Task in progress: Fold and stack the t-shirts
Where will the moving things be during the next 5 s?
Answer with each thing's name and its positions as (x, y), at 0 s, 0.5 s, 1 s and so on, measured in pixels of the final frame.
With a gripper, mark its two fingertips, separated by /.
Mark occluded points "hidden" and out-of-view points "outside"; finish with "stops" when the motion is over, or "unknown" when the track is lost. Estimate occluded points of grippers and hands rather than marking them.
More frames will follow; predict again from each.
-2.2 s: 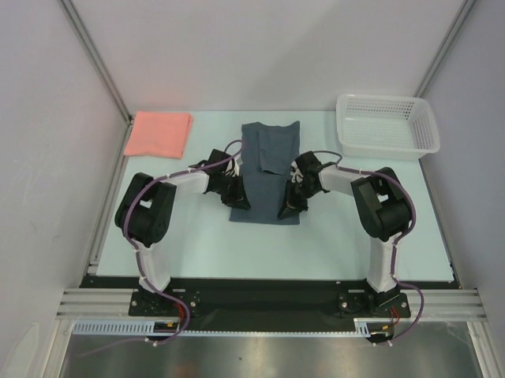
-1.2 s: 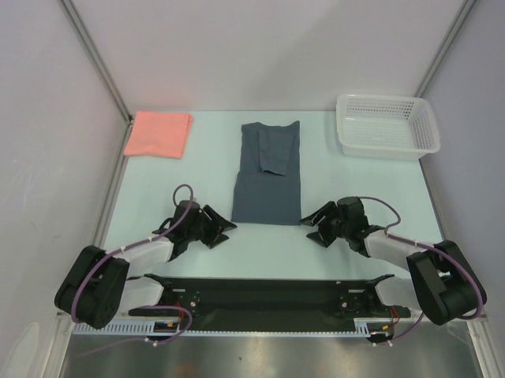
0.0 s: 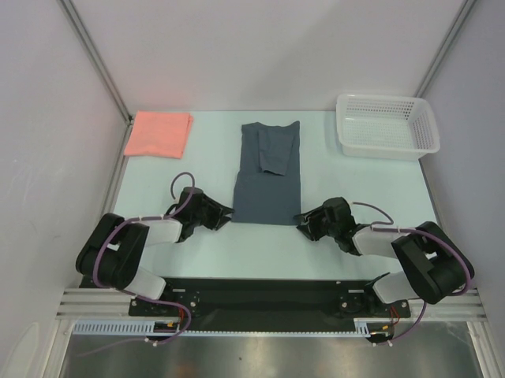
slate blue t-shirt: (268, 175) (268, 175) (268, 175) (268, 175) (268, 184) (270, 206) (272, 208) (271, 189) (272, 185) (272, 183) (273, 181)
robot's left gripper: (229, 217)/(233, 210) (230, 222)/(235, 211) (232, 222)/(236, 212) (234, 218)/(234, 216) (229, 228)/(229, 228) (230, 254)/(230, 254) (235, 228)/(235, 228) (242, 173)/(242, 173) (248, 155)/(248, 155) (247, 153)/(248, 153) (232, 143)/(241, 139)
robot's right gripper: (296, 217)/(299, 226) (299, 216)/(301, 224) (299, 217)/(301, 222) (299, 221)/(300, 221) (299, 228)/(299, 228) (305, 262)/(305, 262) (312, 243)/(312, 243) (301, 173)/(301, 173) (306, 164)/(306, 164) (306, 160)/(306, 160) (307, 148)/(317, 152)

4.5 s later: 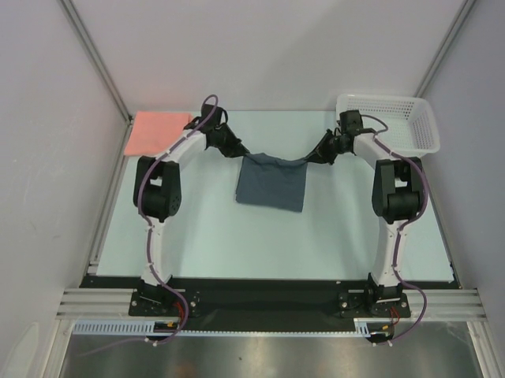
robot's left gripper: (247, 154)/(248, 152) (233, 145)/(242, 141) (260, 167)/(263, 165) (254, 156)/(257, 154) (234, 146)/(244, 141) (203, 187)/(216, 180) (193, 221)/(203, 207) (190, 228)/(198, 208) (186, 230)/(196, 208) (206, 218)/(216, 196) (227, 197)/(235, 176)
robot's right gripper: (306, 160)/(306, 160) (304, 152)/(313, 155) (297, 171)/(297, 171) (299, 164)/(299, 164) (299, 146)/(309, 150) (285, 183)/(305, 174) (269, 214)/(270, 207) (256, 209)/(256, 197) (256, 200)/(256, 200) (257, 194)/(257, 194) (258, 188)/(258, 188)

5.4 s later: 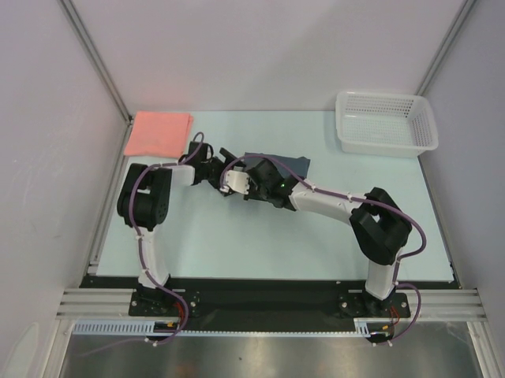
slate blue t-shirt: (273, 180) (273, 180) (268, 179) (259, 177) (210, 150) (193, 140) (189, 135) (183, 135) (175, 133) stops
robot's left gripper: (243, 188)/(251, 167) (249, 174)/(256, 154) (253, 168)/(253, 167) (238, 162)/(238, 162) (199, 119)/(199, 119) (182, 106)/(182, 106) (179, 99)/(179, 99) (173, 102)/(173, 102) (162, 97)/(162, 97) (162, 97)/(162, 97) (154, 100)/(154, 100)
robot's right gripper: (261, 186)/(261, 186) (263, 185)/(263, 185) (264, 186)/(265, 183) (280, 185)/(302, 167) (291, 207)/(313, 190) (278, 198)/(299, 182) (274, 197)/(295, 183) (270, 191)/(291, 178) (269, 190)/(290, 177) (268, 191)/(289, 178) (264, 192)/(285, 180)

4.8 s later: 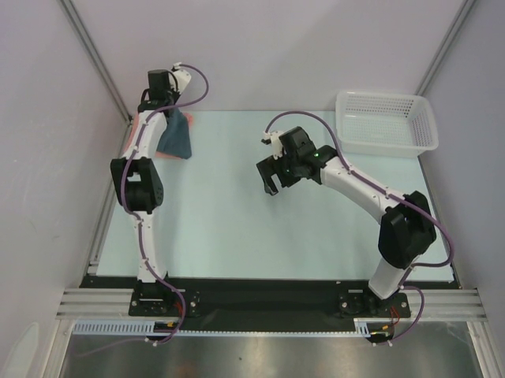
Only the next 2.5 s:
slate blue t-shirt: (173, 133) (170, 132) (165, 131) (160, 132) (156, 134) (154, 135)
robot's left gripper: (160, 101)/(160, 101) (152, 102)/(152, 102) (145, 105)/(145, 105) (125, 103)/(146, 106) (149, 111)/(175, 111) (222, 220)/(236, 218)
robot's right gripper: (267, 190)/(288, 178) (259, 191)/(279, 179) (252, 192)/(272, 180) (250, 191)/(270, 179) (275, 202)/(298, 197) (313, 225)/(323, 234)

